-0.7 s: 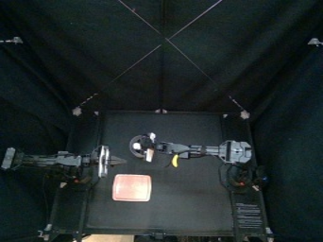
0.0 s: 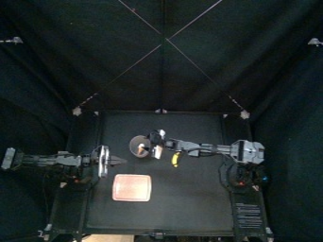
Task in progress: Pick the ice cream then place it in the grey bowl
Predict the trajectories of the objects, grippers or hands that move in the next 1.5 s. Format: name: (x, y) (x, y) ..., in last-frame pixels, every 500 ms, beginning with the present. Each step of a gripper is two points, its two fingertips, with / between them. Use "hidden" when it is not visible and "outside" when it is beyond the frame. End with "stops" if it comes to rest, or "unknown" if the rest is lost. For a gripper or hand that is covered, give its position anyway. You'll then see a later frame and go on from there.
right gripper: (144, 137)/(141, 147) (167, 147)/(167, 158) (188, 155)/(188, 165) (193, 156)/(193, 167)

